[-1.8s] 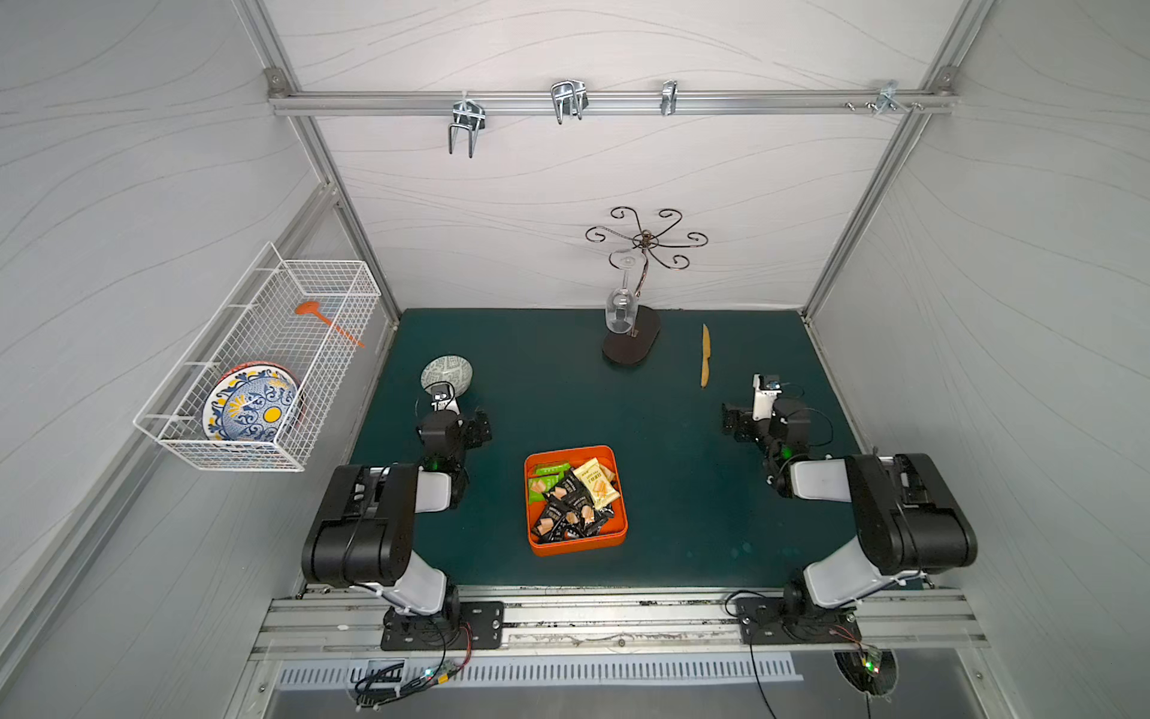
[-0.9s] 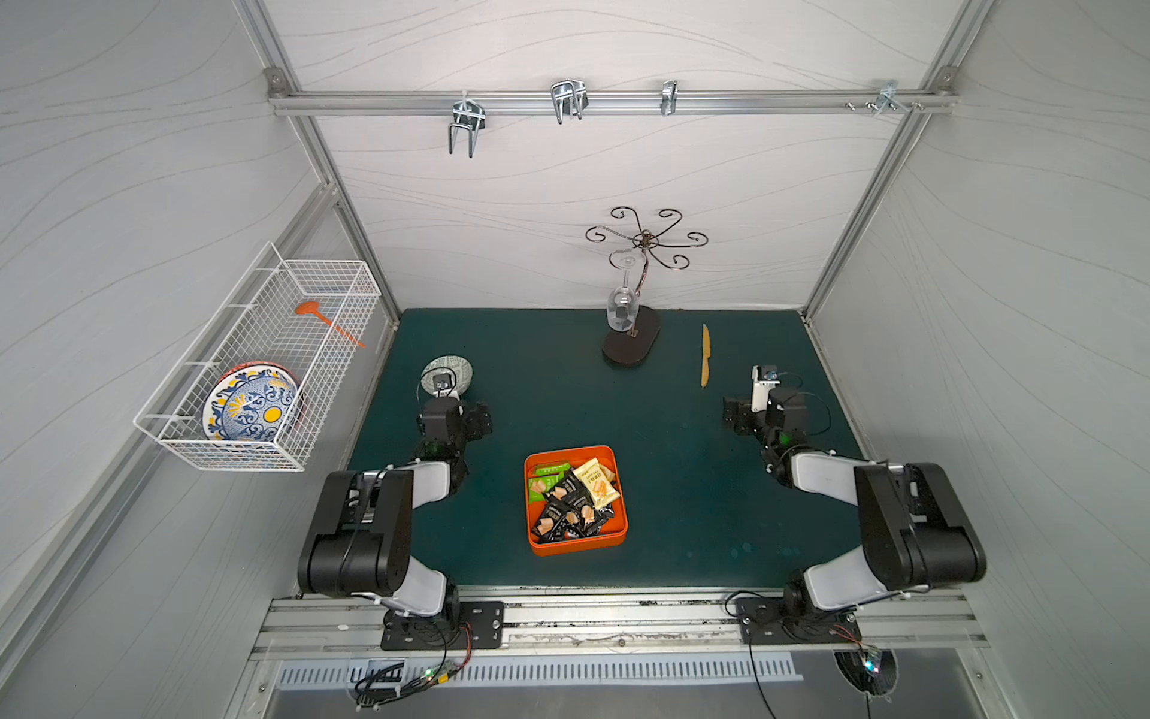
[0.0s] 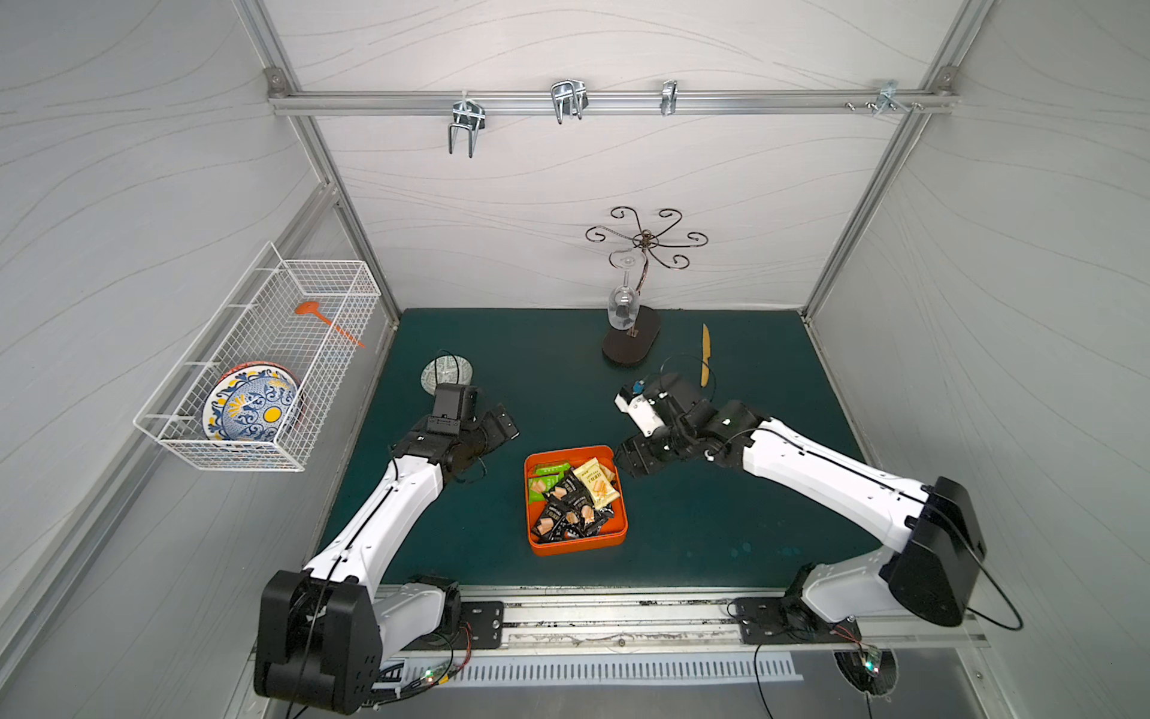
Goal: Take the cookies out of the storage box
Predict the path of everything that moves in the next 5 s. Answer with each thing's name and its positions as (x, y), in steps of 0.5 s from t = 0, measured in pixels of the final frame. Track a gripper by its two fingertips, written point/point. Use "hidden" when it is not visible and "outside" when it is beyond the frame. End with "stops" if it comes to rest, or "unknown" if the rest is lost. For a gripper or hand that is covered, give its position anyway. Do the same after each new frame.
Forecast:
yellow cookie packet: (597, 484) (597, 484) (597, 484) (597, 484) (598, 482) (601, 476) (626, 450) (656, 425) stops
right gripper: (636, 473)/(624, 451) (615, 484)/(598, 470) (600, 491)/(582, 483) (597, 492)/(585, 486) (595, 487)/(588, 483) (597, 476)/(590, 472) (624, 446)/(617, 443) (656, 419)/(649, 419) (664, 413)/(654, 413) (668, 408)/(648, 408) (646, 438)/(624, 433)

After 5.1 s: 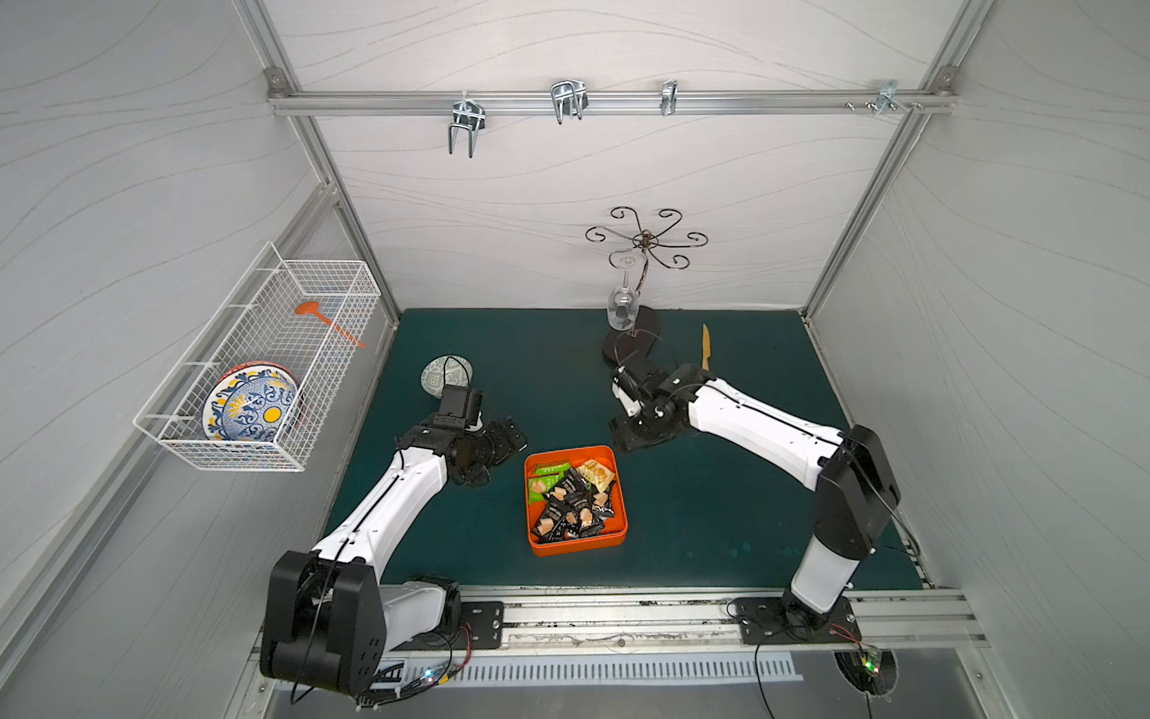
black cookie packet: (580, 509) (580, 509) (580, 509) (580, 509) (580, 509) (584, 504) (610, 472) (647, 440) (683, 421) stops
right gripper: (638, 449)/(616, 442) (611, 502)/(591, 493) (594, 519)/(574, 510) (584, 520)/(570, 512) (580, 517)/(573, 514) (584, 511)/(577, 507) (612, 472)/(605, 470) (649, 437)/(641, 435) (685, 419)/(677, 417) (685, 419)/(674, 417) (685, 417)/(667, 414)

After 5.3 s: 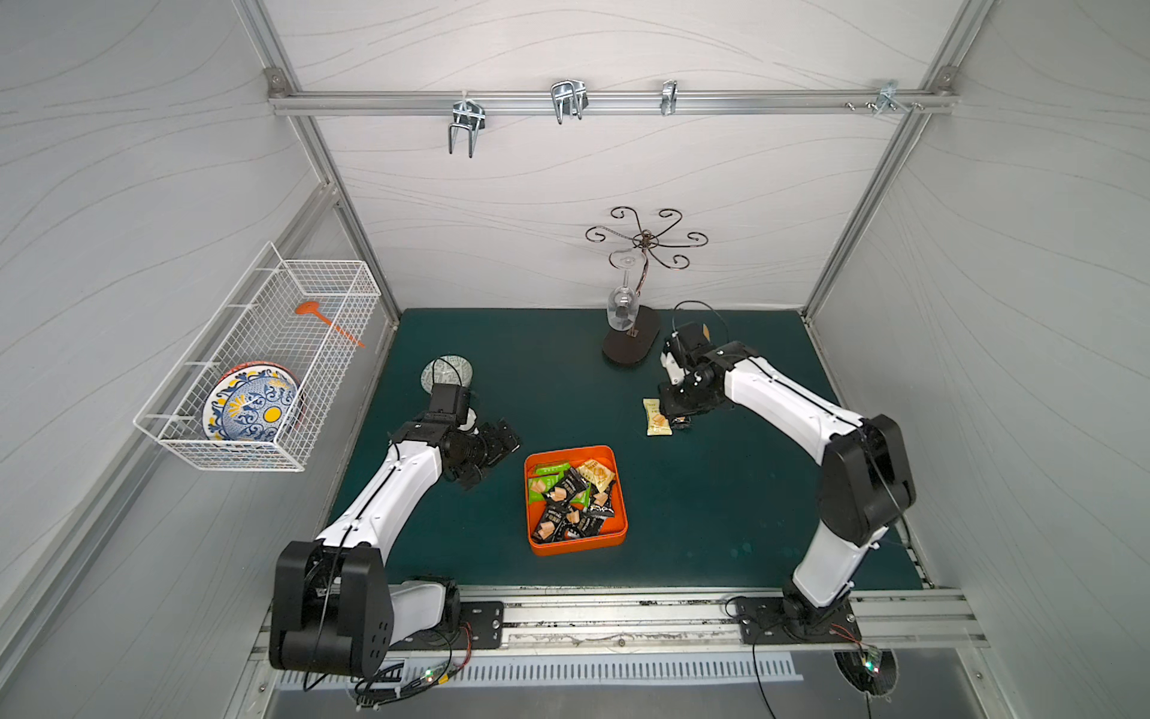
black cookie packet: (600, 503) (600, 503) (600, 503) (600, 503) (607, 497) (615, 489) (615, 487) (617, 479) (627, 467) (694, 421) (705, 416)
right gripper: (685, 415)/(663, 412) (642, 460)/(622, 453) (607, 498)/(588, 491) (607, 507)/(589, 500) (610, 497)/(598, 493) (615, 487)/(606, 484) (615, 485)/(607, 482) (619, 477)/(612, 473) (629, 466)/(622, 462) (695, 419)/(688, 417) (707, 415)/(700, 413)

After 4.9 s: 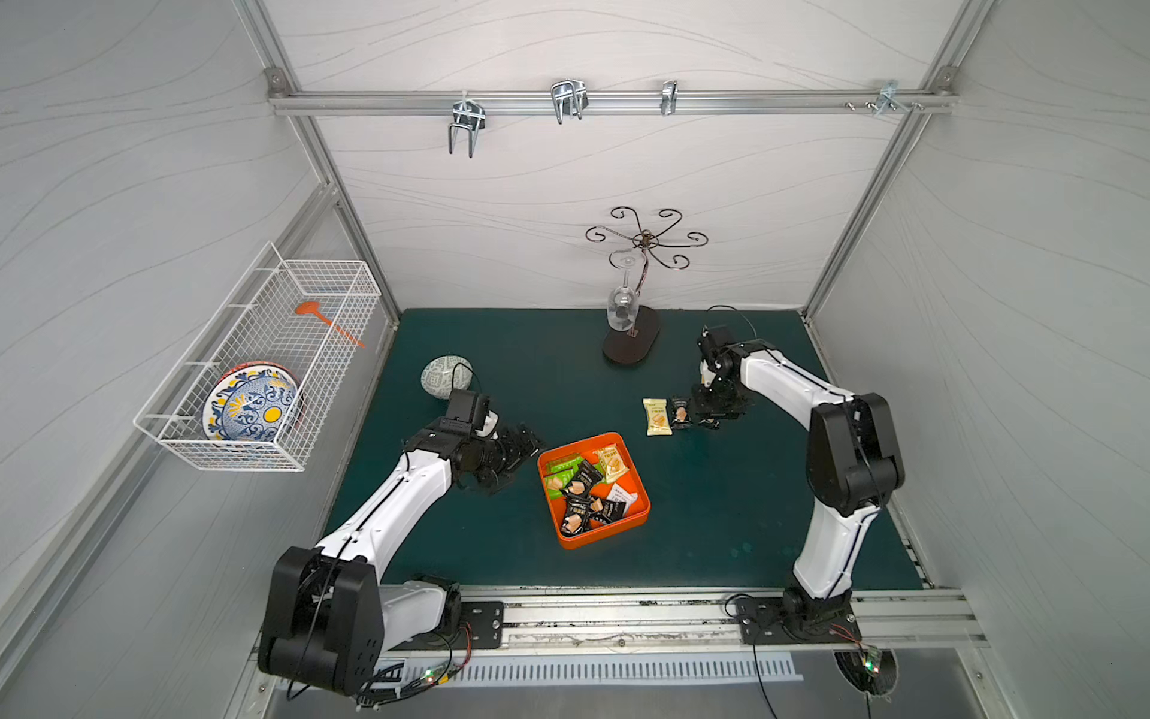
left gripper: (528, 430)/(543, 446) (526, 431)/(541, 447) (527, 428)/(541, 444) (528, 423)/(543, 439) (521, 421)/(536, 437) (510, 421)/(524, 439) (509, 425)/(521, 445) (508, 429)/(522, 447) (523, 425)/(537, 440) (535, 420)/(547, 433) (544, 410)/(556, 424)
right gripper: (708, 415)/(701, 413) (708, 413)/(697, 412) (711, 412)/(692, 410) (710, 409)/(687, 403) (656, 456)/(636, 448) (607, 499)/(587, 490) (590, 506)/(572, 497) (589, 500)/(573, 493) (636, 484)/(621, 478) (638, 485)/(625, 480) (632, 473)/(617, 468)

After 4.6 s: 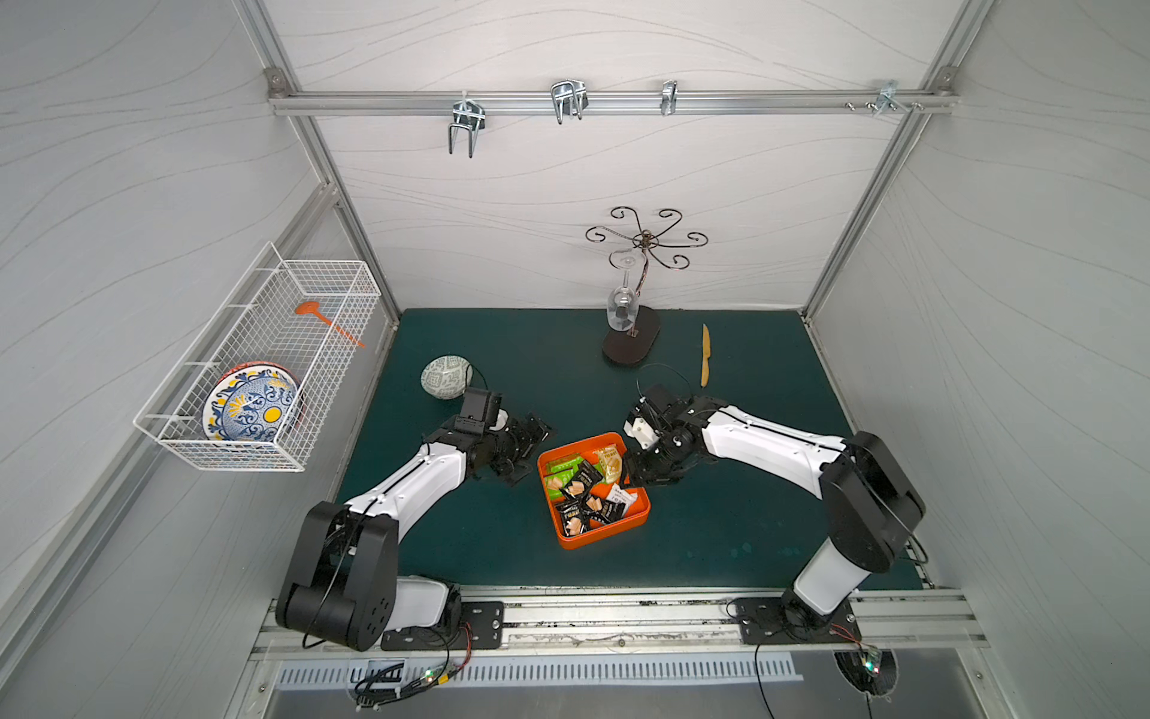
right gripper: (634, 485)/(622, 480) (631, 469)/(616, 463) (625, 466)/(606, 462) (622, 467)/(602, 463) (620, 466)/(602, 462) (622, 462)/(603, 460) (624, 462)/(604, 461) (624, 465)/(605, 463) (625, 467)/(611, 465) (624, 465)/(615, 463) (626, 457)/(619, 456)

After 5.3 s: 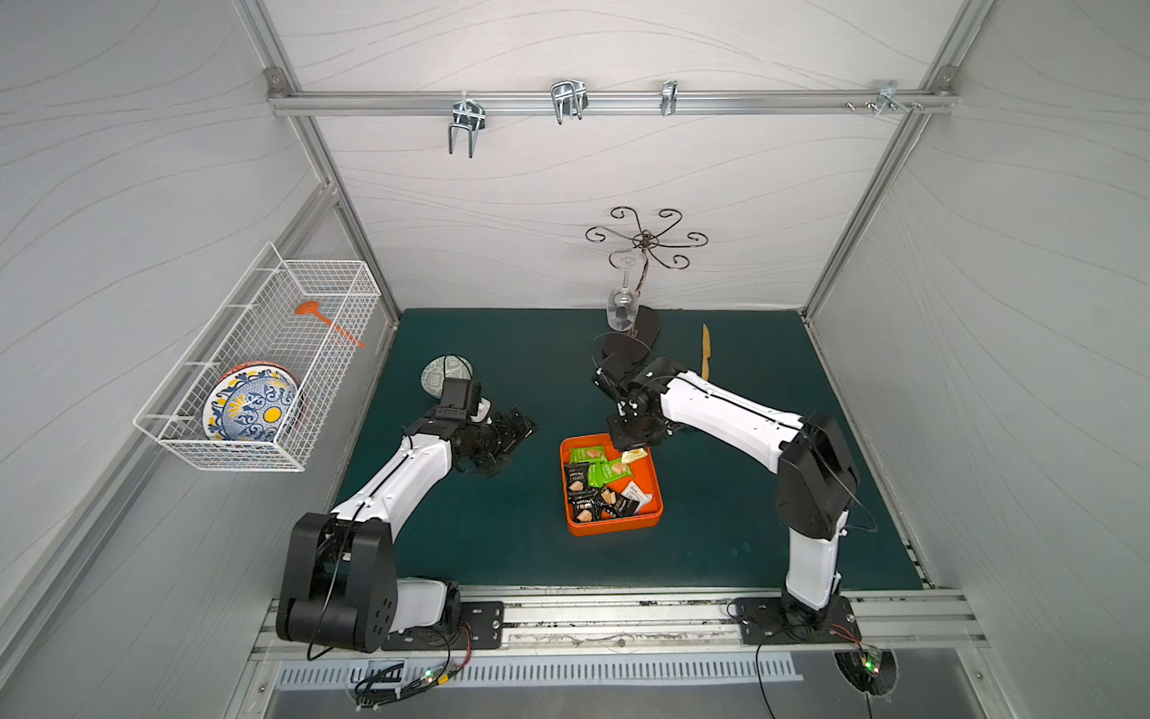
yellow cookie packet: (632, 451) (695, 433) (722, 415) (726, 410) (726, 410) (726, 410) hidden hidden hidden hidden hidden
left gripper: (521, 412)/(535, 428) (521, 404)/(535, 422) (521, 409)/(535, 428) (519, 410)/(533, 430) (524, 413)/(535, 434) (556, 440)/(554, 466) (585, 482)/(575, 503) (598, 491)/(573, 506) (601, 495)/(576, 508) (602, 497)/(582, 505) (602, 493)/(588, 500)
right gripper: (631, 448)/(624, 448) (697, 428)/(690, 428) (727, 409)/(720, 409) (734, 403)/(723, 402) (731, 407)/(712, 404) (694, 428)/(677, 418) (695, 448)/(683, 433) stops

